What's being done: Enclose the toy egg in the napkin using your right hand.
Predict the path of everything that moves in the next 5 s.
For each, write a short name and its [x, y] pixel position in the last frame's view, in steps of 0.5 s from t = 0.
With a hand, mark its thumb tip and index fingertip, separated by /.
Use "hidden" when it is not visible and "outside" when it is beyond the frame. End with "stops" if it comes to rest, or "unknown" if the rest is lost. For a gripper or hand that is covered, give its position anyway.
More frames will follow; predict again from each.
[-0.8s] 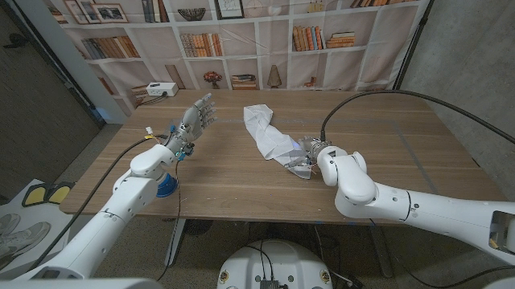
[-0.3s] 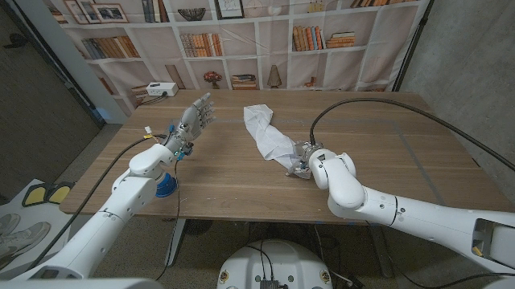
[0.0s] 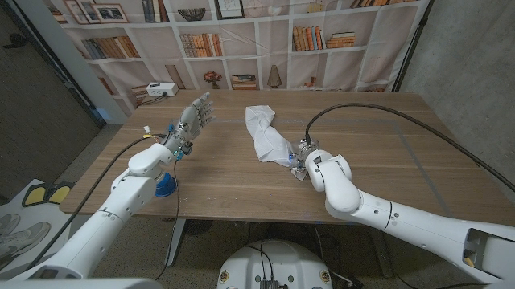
white napkin: [271, 139] [270, 136] [268, 132] [267, 128] [266, 126] [264, 125] stops
left robot hand: [208, 92]/[212, 102] [208, 93]/[211, 102] [208, 93]/[211, 102] [206, 94]/[210, 103] [205, 95]/[209, 104] [202, 97]/[206, 106] [199, 99]/[203, 107] [196, 100]/[200, 109] stops
right robot hand: [296, 175]/[291, 162] [296, 160]/[292, 150] [296, 146]/[293, 139] [293, 130]/[291, 123] [284, 119]/[283, 112] [275, 116]/[273, 109] [266, 115]/[264, 108] [257, 114]/[254, 107] [256, 115]/[250, 106] [259, 113]/[251, 97] [262, 111]/[257, 92]

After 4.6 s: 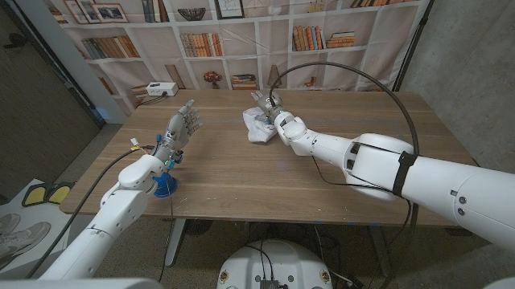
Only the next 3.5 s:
right robot hand: [260, 112]/[252, 94] [262, 110]/[258, 92] [264, 108]/[264, 90] [269, 103]/[267, 85] [271, 94]/[269, 80] [268, 87]/[270, 80] [268, 85]/[268, 77] [274, 87]/[276, 74]

